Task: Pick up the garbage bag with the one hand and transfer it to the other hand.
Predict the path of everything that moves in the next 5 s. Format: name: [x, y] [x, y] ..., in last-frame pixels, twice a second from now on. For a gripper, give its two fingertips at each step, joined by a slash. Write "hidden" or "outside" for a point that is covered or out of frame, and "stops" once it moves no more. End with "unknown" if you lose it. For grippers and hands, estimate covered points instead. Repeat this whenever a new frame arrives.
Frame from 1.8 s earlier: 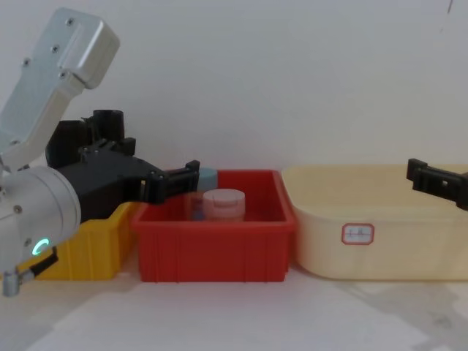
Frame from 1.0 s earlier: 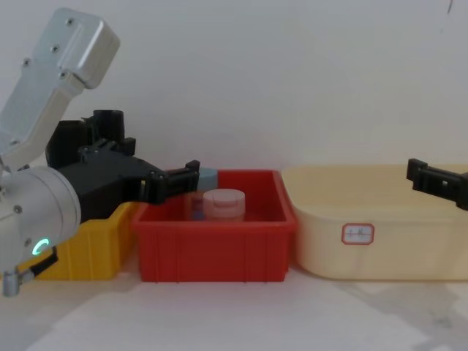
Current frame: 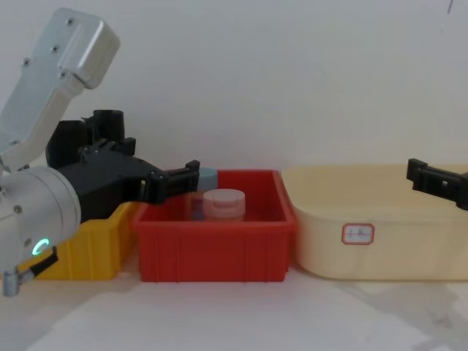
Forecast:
right gripper: [410, 171]/[467, 174] [410, 171]/[467, 174] [390, 151]/[450, 148] [355, 117]/[409, 119] [288, 96]/[329, 103] [253, 121]/[292, 122] [217, 146]/[255, 141] [205, 166]/[239, 158] [208, 182]/[237, 173] [211, 199]/[235, 188] [213, 205]/[234, 194]

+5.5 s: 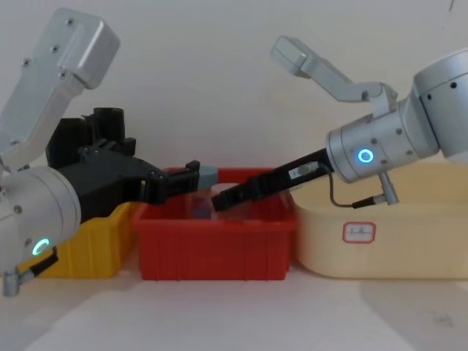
pink-lidded toothpick jar: [229, 217] [254, 163] [312, 98] [382, 82] [426, 183] [447, 209] [452, 210] stops
left gripper: [196, 176]/[132, 147] [196, 176]/[132, 147] [196, 176]/[132, 147] [196, 176]/[132, 147] [196, 176]/[132, 147] [174, 159]/[113, 134] [121, 146]/[63, 123] [69, 144]/[15, 123] [54, 159]/[5, 148] [60, 169]/[15, 159] [75, 182]/[33, 170]
right gripper: [214, 203]/[235, 192] [240, 146]/[261, 140] [300, 79]/[321, 79] [370, 62]/[392, 63] [407, 107]/[445, 106] [422, 153]/[464, 148] [429, 174]/[467, 169] [432, 183]/[467, 177] stops

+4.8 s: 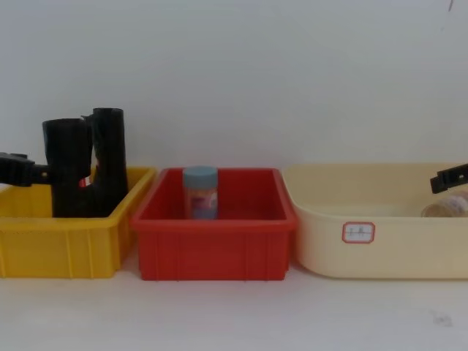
black garbage bag roll: [72, 186] [72, 186] [72, 186] [72, 186] [71, 185] [70, 184] [70, 181] [65, 157] [52, 107] [84, 83] [143, 66]
left gripper: [67, 175]/[23, 163] [88, 193]/[48, 180] [97, 200]/[61, 186] [94, 199]/[58, 185] [92, 197]/[63, 188] [91, 197]/[65, 189] [91, 193]/[65, 186] [87, 167]/[61, 162] [74, 115]/[50, 112] [105, 90]/[81, 89] [164, 73]/[142, 74]
right gripper: [433, 186]/[467, 180] [433, 186]/[467, 180] [433, 186]/[467, 180] [433, 186]/[467, 180] [433, 186]/[467, 180] [433, 186]/[467, 180] [433, 186]/[467, 180] [433, 186]/[467, 180] [433, 177]/[467, 172] [432, 118]/[467, 120] [428, 57]/[464, 65]

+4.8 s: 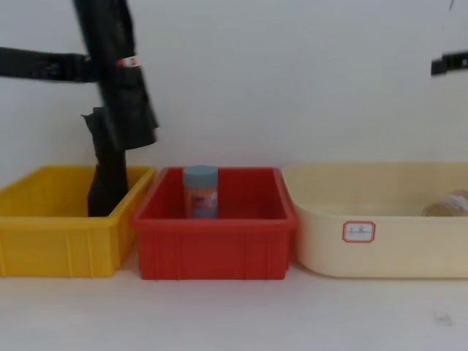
black garbage bag roll: [118, 69] [180, 62] [236, 58] [265, 64] [275, 72] [273, 73] [266, 70] [263, 68] [266, 67] [263, 64] [266, 60]
left gripper: [139, 76]/[116, 76] [201, 69]/[181, 70] [256, 65]/[240, 67] [284, 74]/[270, 75] [294, 80]/[280, 81] [293, 83]/[279, 83] [286, 79]/[272, 80] [283, 76]/[269, 78] [286, 75]/[272, 76] [282, 72]/[268, 74] [287, 68]/[273, 69]
right gripper: [433, 68]/[467, 75] [422, 40]/[457, 50] [405, 21]/[440, 32] [369, 39]/[398, 39] [328, 36]/[353, 38] [309, 14]/[334, 17] [293, 9]/[318, 12] [277, 4]/[300, 7] [264, 0]/[285, 3] [257, 2]/[279, 4] [249, 18]/[269, 19]

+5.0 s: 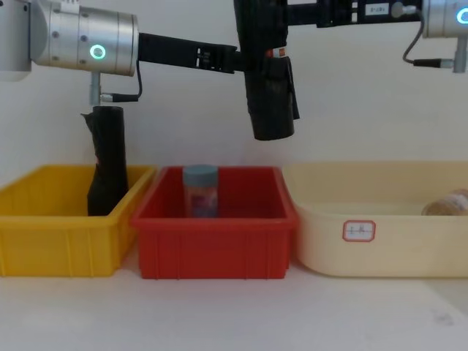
black garbage bag roll: [266, 60] [270, 59] [273, 59] [273, 59] [273, 59] [273, 59] [273, 59] [273, 59] [287, 59] [311, 59] [335, 59]
left gripper: [287, 68]/[273, 69] [290, 67]/[276, 69] [293, 67]/[279, 68] [293, 67]/[279, 68] [294, 67]/[280, 68] [294, 67]/[280, 68] [294, 67]/[280, 68] [295, 67]/[279, 68] stops
right gripper: [249, 18]/[269, 19] [240, 23]/[256, 25] [236, 23]/[252, 24] [230, 18]/[250, 21] [231, 16]/[249, 19] [231, 15]/[249, 18] [231, 15]/[249, 18] [231, 15]/[249, 18] [246, 16]/[264, 19] [270, 19]/[289, 21] [295, 21]/[314, 23]

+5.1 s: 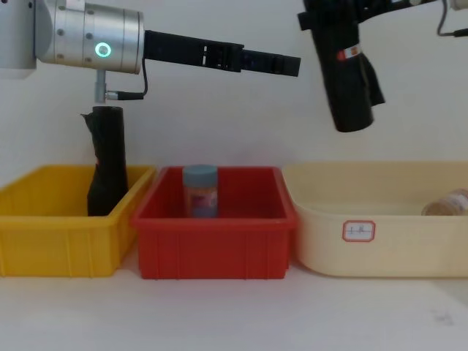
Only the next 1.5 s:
pink-lidded toothpick jar: [452, 210] [456, 211] [459, 213] [463, 214]
black garbage bag roll: [340, 59] [362, 107] [384, 155] [407, 203]
right gripper: [300, 22]/[319, 23] [330, 28]/[354, 25] [360, 34]/[389, 27] [390, 39]/[424, 29]

